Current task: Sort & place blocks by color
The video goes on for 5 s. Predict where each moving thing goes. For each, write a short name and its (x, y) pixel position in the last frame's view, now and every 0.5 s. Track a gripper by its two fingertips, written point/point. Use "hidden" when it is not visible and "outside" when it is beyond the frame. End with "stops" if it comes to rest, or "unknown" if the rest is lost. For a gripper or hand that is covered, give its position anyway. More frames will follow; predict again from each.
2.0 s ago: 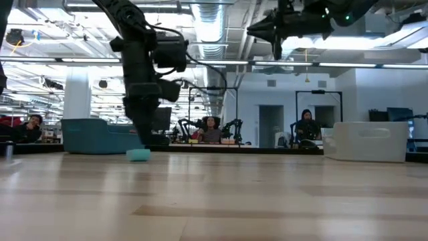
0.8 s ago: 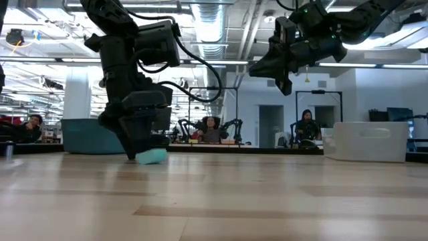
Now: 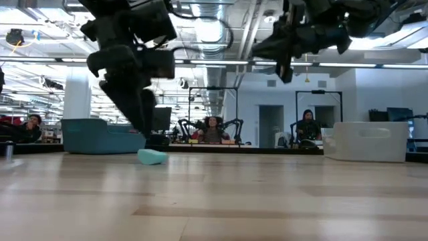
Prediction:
teal half-round block: (152, 157) (151, 157) (152, 157) (152, 157) (151, 157) (152, 157) (179, 142) (200, 114) (220, 87) stops
robot's left gripper: (147, 137)/(141, 131) (170, 127)/(155, 123) (154, 117)/(138, 114) (151, 120)/(136, 117) (164, 146)/(142, 146) (162, 161)/(142, 164) (181, 146)/(176, 148) (223, 99)/(221, 100) (224, 96)/(223, 96) (223, 97)/(222, 98) (225, 95)/(224, 95)
robot's right gripper: (251, 49)/(251, 55) (257, 27)/(256, 33) outside outside (247, 30)/(249, 38) (265, 67)/(269, 75) (255, 101)/(261, 111) (226, 87)/(234, 110) (222, 78)/(228, 98) (219, 81)/(225, 99) (217, 82)/(222, 95)

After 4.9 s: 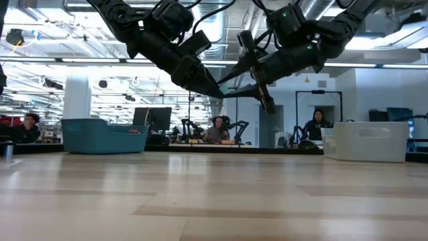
teal half-round block: (220, 88) (221, 87) hidden (292, 90) (371, 99) hidden hidden hidden hidden hidden hidden
robot's left gripper: (224, 96)/(223, 96) (229, 88)/(229, 88) (228, 89)/(229, 88) (208, 112)/(214, 108) (199, 117)/(205, 116) (188, 113)/(197, 108) (193, 50)/(199, 41) (199, 31)/(204, 19) (206, 33)/(211, 20) (213, 25)/(214, 7) (248, 32)/(250, 11)
robot's right gripper: (217, 80)/(222, 94) (217, 82)/(222, 94) (218, 85)/(221, 91) (278, 91)/(282, 95) (362, 106)/(368, 106) (370, 128)/(381, 127) (289, 64)/(296, 74) (266, 13)/(268, 25) (246, 26)/(250, 38) (276, 57)/(281, 67) (368, 82)/(375, 92)

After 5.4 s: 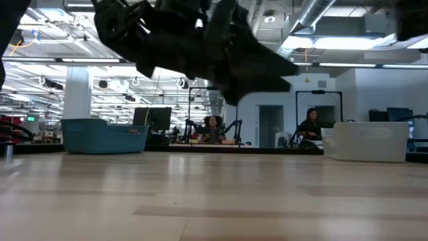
teal triangular block: hidden hidden (314, 161) (260, 160) (239, 159) (239, 159) (239, 159) (239, 159) (239, 159) (236, 159) (240, 160)
robot's left gripper: (290, 84)/(295, 70) (320, 99)/(337, 79) (308, 95)/(330, 71) (293, 112)/(315, 94) (245, 113)/(270, 90) (275, 76)/(275, 53) (263, 92)/(243, 80) (255, 111)/(219, 122) (259, 109)/(221, 115) (257, 150)/(209, 161) (251, 161)/(223, 169)
robot's right gripper: outside outside (393, 161)/(384, 163) (376, 99)/(370, 105) (402, 107)/(399, 114) (410, 102)/(406, 111) (414, 87)/(405, 103) (383, 82)/(379, 111) (351, 84)/(356, 112) (351, 80)/(359, 112) (348, 80)/(362, 114)

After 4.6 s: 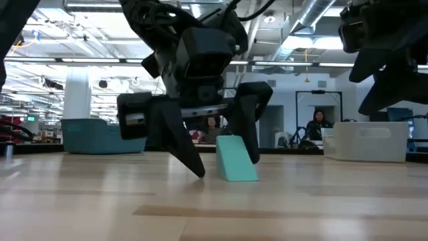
teal triangular block: (235, 159) (241, 160) (246, 160) (251, 160) (251, 160) (251, 160) (252, 159) (254, 158) (253, 161) (258, 160) (252, 100)
robot's left gripper: (254, 160)/(204, 172) (249, 161)/(228, 167) (240, 138)/(239, 138) (241, 87)/(241, 87) (232, 88)/(212, 83) (280, 126)/(239, 126) (266, 170)/(230, 172) (256, 169)/(241, 167) (266, 171)/(231, 169) (267, 178)/(252, 178) (268, 116)/(259, 113)
robot's right gripper: (353, 79)/(363, 113) (341, 81)/(357, 114) (320, 88)/(337, 116) (283, 57)/(303, 85) (290, 51)/(310, 83) (297, 49)/(319, 87) (315, 40)/(340, 82) (321, 53)/(345, 92) outside/(281, 1) (300, 5)/(309, 50) (308, 6)/(319, 47)

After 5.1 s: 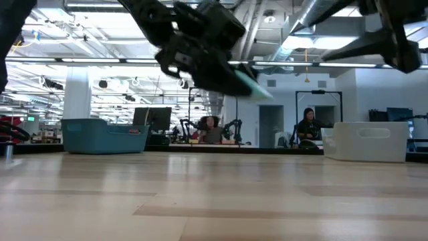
teal triangular block: (251, 88) (255, 31) (255, 29) (250, 40) (245, 45) (244, 40) (247, 33) (248, 31) stops
robot's left gripper: (262, 99)/(254, 96) (264, 35)/(258, 32) (266, 24)/(259, 20) (260, 42)/(256, 39) (252, 45)/(250, 42) (252, 40)/(250, 36) (254, 36)/(252, 32) (255, 28)/(254, 25) stops
robot's right gripper: (310, 23)/(324, 58) (279, 27)/(294, 59) (251, 22)/(263, 52) (236, 29)/(245, 56) (235, 38)/(238, 53) (236, 30)/(238, 49) (236, 24)/(237, 43) (235, 16)/(236, 41) (238, 23)/(238, 39) (240, 16)/(238, 39) (242, 15)/(240, 36)

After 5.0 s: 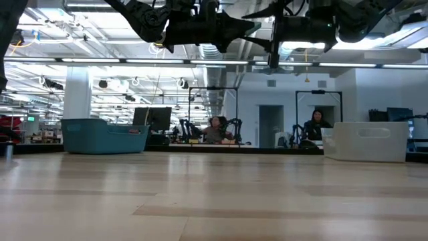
teal triangular block: (247, 29) (292, 66) (336, 104) (358, 120) hidden hidden hidden hidden hidden hidden hidden
robot's left gripper: (253, 30)/(253, 26) (252, 45)/(254, 38) (217, 87)/(223, 77) (215, 94)/(222, 86) (209, 59)/(210, 54) (182, 36)/(182, 35) (171, 43)/(170, 43) (153, 35)/(152, 34) (128, 35)/(128, 34) (117, 42)/(117, 42) (110, 52)/(110, 51)
robot's right gripper: (242, 15)/(240, 36) (243, 31)/(243, 40) (321, 104)/(329, 107) (342, 123)/(362, 123) (284, 59)/(294, 72) outside outside (328, 5)/(328, 5) (339, 21)/(339, 21) (354, 24)/(354, 24) (354, 15)/(354, 15)

